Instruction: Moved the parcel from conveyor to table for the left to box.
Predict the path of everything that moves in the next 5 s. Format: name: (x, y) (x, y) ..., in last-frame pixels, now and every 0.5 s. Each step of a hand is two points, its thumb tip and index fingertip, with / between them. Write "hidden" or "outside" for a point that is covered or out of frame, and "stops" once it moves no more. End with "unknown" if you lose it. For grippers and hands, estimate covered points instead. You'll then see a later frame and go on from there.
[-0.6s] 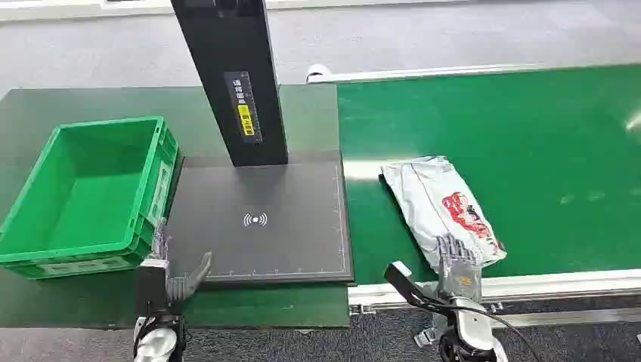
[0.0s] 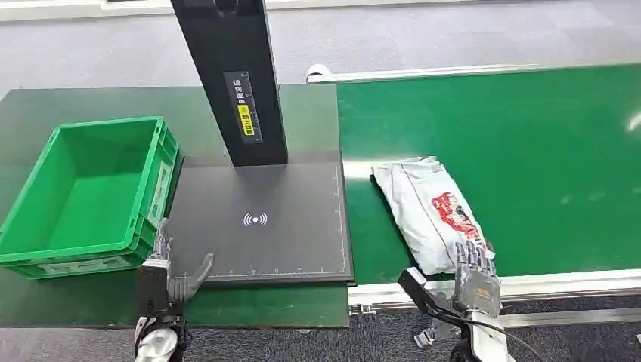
white plastic parcel with red logo: (431, 215) (420, 212) (409, 209) (409, 191) (416, 162) (423, 134) (403, 92) (266, 120) (213, 207) (202, 214) (239, 240)
left robot hand: (211, 255)/(164, 220) (215, 254)/(170, 218) (219, 252)/(175, 216) (215, 247)/(168, 208) (207, 238)/(153, 197) (198, 229)/(138, 185) (187, 215)/(123, 169) (158, 210)/(91, 168) (145, 220)/(76, 178) (147, 221)/(79, 179) (181, 239)/(129, 188)
right robot hand: (431, 278)/(459, 243) (422, 260)/(448, 227) (414, 242)/(437, 210) (416, 223)/(437, 193) (426, 204)/(443, 176) (436, 184)/(449, 159) (431, 150)/(441, 121) (298, 176)/(304, 152) (262, 225)/(270, 199) (255, 232)/(262, 207) (327, 243)/(352, 207)

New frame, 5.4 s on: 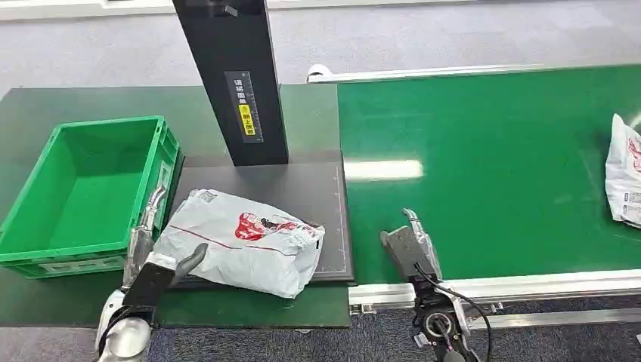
white plastic parcel with red logo: (242, 241) (238, 244) (248, 236) (258, 229) (210, 168) (137, 111) (101, 116) (82, 147) (75, 170) (89, 183) (102, 195)
white plastic parcel with QR codes: (632, 174) (630, 177) (627, 179) (624, 181) (619, 183) (613, 184) (605, 185) (598, 185) (590, 186) (581, 187) (573, 188)
left robot hand: (204, 245)/(162, 188) (245, 268)/(247, 212) (261, 252)/(264, 210) (277, 236)/(280, 208) (226, 171)/(223, 149) (158, 101)/(144, 81) (121, 95)/(102, 74) (93, 120)/(73, 94) (96, 151)/(76, 122) (147, 190)/(129, 163) (198, 230)/(181, 204)
right robot hand: (384, 234)/(406, 210) (405, 228)/(418, 206) (416, 228)/(429, 204) (428, 229)/(441, 201) (437, 236)/(453, 207) (438, 238)/(455, 208) (432, 235)/(448, 205) (424, 233)/(440, 202) (408, 237)/(427, 201) (381, 249)/(404, 203) (355, 261)/(381, 204)

